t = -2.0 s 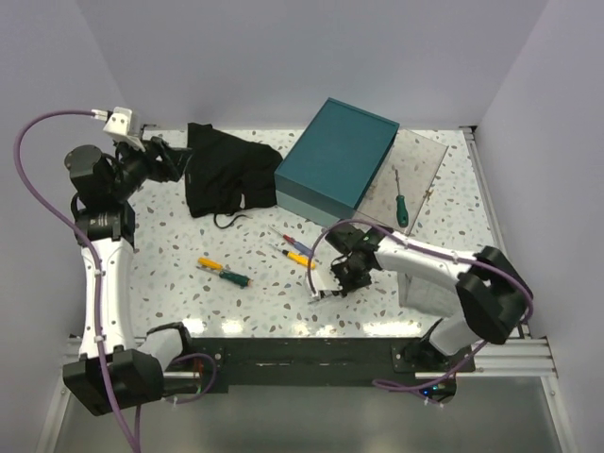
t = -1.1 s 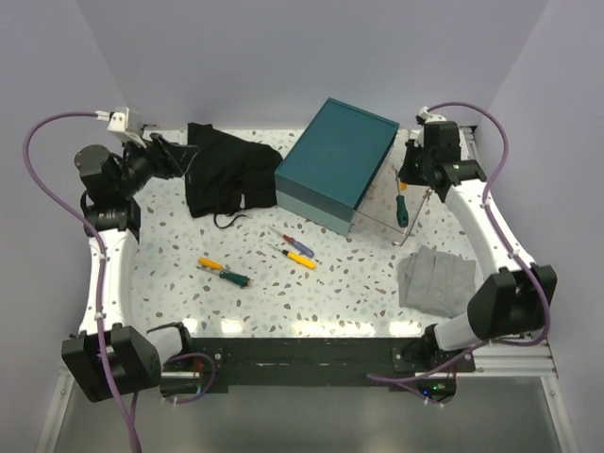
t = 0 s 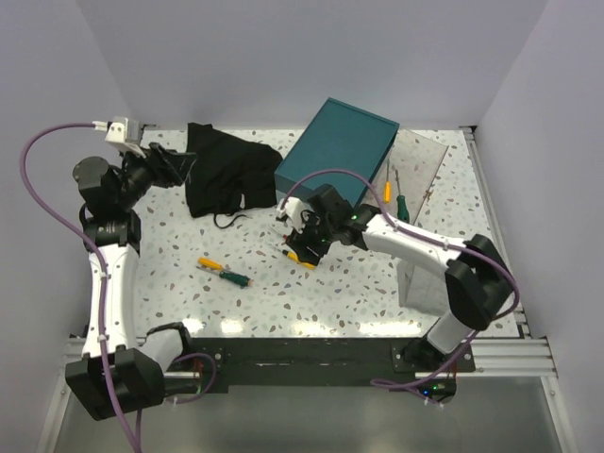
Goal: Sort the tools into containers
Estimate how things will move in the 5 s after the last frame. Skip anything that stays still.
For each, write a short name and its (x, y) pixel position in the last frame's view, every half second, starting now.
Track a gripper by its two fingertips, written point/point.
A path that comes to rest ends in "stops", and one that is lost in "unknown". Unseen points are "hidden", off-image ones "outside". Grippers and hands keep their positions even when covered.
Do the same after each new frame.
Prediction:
yellow screwdriver with black collar: (293, 257) (293, 257) (293, 255) (322, 213) (393, 144) (401, 177) (404, 169) stops
blue and red screwdriver: (293, 243) hidden hidden (293, 242) (293, 242) (293, 242) (293, 242) (293, 241) (291, 227) (410, 122) (392, 192)
robot's left gripper: (176, 151)/(194, 154) (172, 155)/(191, 158) (165, 155)/(185, 157) (167, 155)/(184, 157) (176, 157)/(191, 158) (176, 157)/(191, 158) (174, 156)/(191, 158) (172, 157)/(189, 159) (172, 152)/(188, 154) (197, 151)/(212, 156) (197, 153)/(213, 157)
robot's right gripper: (299, 260)/(306, 243) (291, 261)/(296, 246) (294, 264)/(298, 251) (286, 226)/(287, 224) (413, 154)/(416, 155) (393, 152)/(410, 158) (281, 237)/(290, 217) (295, 248)/(301, 229) (299, 236)/(300, 235) (405, 131)/(409, 131) (385, 175)/(402, 181)

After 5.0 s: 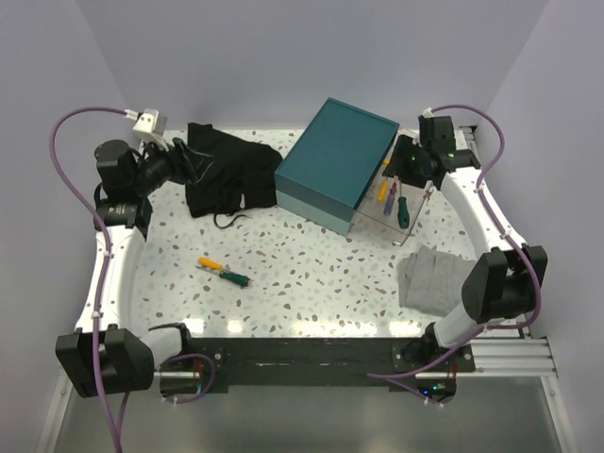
slim green screwdriver: (226, 276) (226, 276) (226, 276) (226, 276) (227, 269) (272, 217) (356, 153) (375, 183) (385, 197) stops
robot's left gripper: (197, 153)/(213, 157) (182, 146)/(199, 148) (162, 149)/(182, 151) (157, 154)/(178, 155) (161, 154)/(179, 154) (166, 154)/(183, 153) (174, 171)/(191, 171) (204, 206)/(222, 229) (202, 240)/(204, 261) (217, 251)/(214, 268) (214, 220)/(224, 237)
robot's right gripper: (383, 173)/(401, 179) (281, 224)/(295, 208) (246, 278)/(254, 259) (238, 284)/(243, 266) (245, 279)/(246, 272) (267, 237)/(271, 229) (385, 169)/(394, 169) (381, 192)/(397, 198) (384, 171)/(404, 177) (404, 182)/(424, 191) (409, 183)/(428, 193)

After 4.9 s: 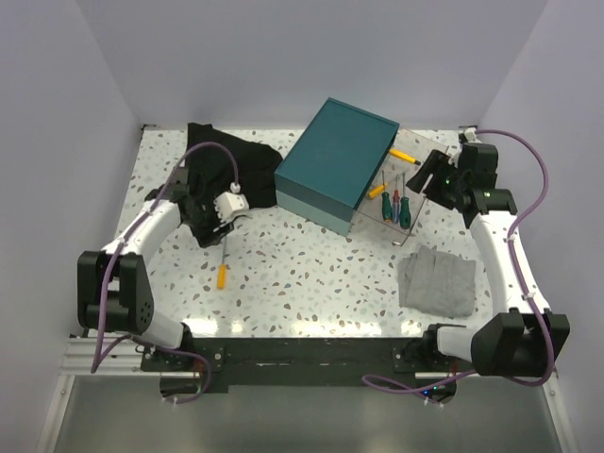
yellow screwdriver with black collar: (411, 159) (411, 159) (411, 159) (411, 159) (411, 159) (411, 159) (411, 159) (400, 155) (381, 149) hidden hidden
blue and red screwdriver: (395, 199) (395, 199) (395, 199) (395, 199) (395, 199) (395, 199) (395, 199) (384, 195) (364, 187) hidden hidden
slim green screwdriver: (385, 197) (385, 197) (385, 197) (385, 197) (385, 197) (385, 197) (385, 197) (375, 196) (356, 193) hidden hidden
orange screwdriver with thick shaft: (223, 263) (223, 263) (223, 263) (225, 264) (253, 223) (310, 184) (365, 198) hidden hidden hidden hidden
thick green screwdriver: (404, 201) (404, 201) (404, 201) (404, 201) (404, 201) (404, 201) (404, 201) (394, 197) (376, 191) hidden hidden
clear plastic drawer: (400, 187) (400, 187) (400, 187) (400, 187) (400, 187) (400, 187) (400, 187) (386, 183) (361, 175) (343, 167) (343, 167)
robot's left gripper: (212, 225)/(220, 243) (220, 248)/(232, 252) (217, 256)/(227, 258) (225, 263)/(226, 264) (243, 241)/(243, 241) (343, 158)/(343, 158) (390, 180)/(395, 186) (352, 129)/(353, 130) (316, 164)/(316, 164) (323, 166)/(323, 166) (332, 146)/(332, 146)
robot's right gripper: (409, 183)/(428, 193) (408, 183)/(427, 192) (411, 182)/(430, 192) (411, 184)/(429, 194) (416, 181)/(434, 191) (438, 184)/(456, 197) (437, 204)/(452, 216) (432, 214)/(432, 214) (381, 198)/(381, 198) (361, 184)/(362, 184) (371, 180)/(371, 180)

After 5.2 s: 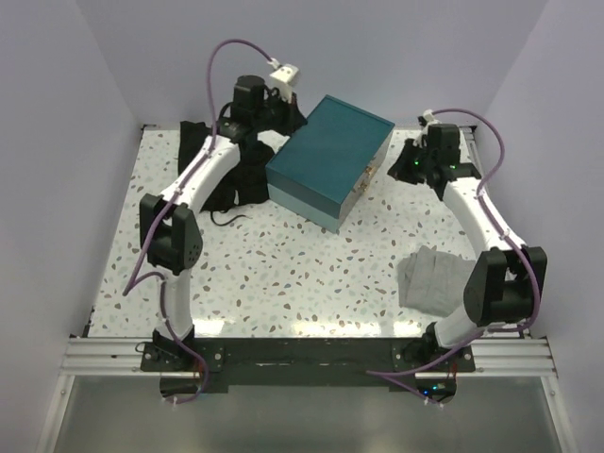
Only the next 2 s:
robot's left gripper: (307, 121)/(307, 121) (241, 126)/(268, 130) (210, 86)/(243, 96) (197, 63)/(233, 77) (196, 98)/(230, 105)
robot's right gripper: (389, 172)/(391, 172) (414, 190)/(434, 212) (412, 135)/(439, 146) (410, 124)/(441, 130) (403, 133)/(435, 138)

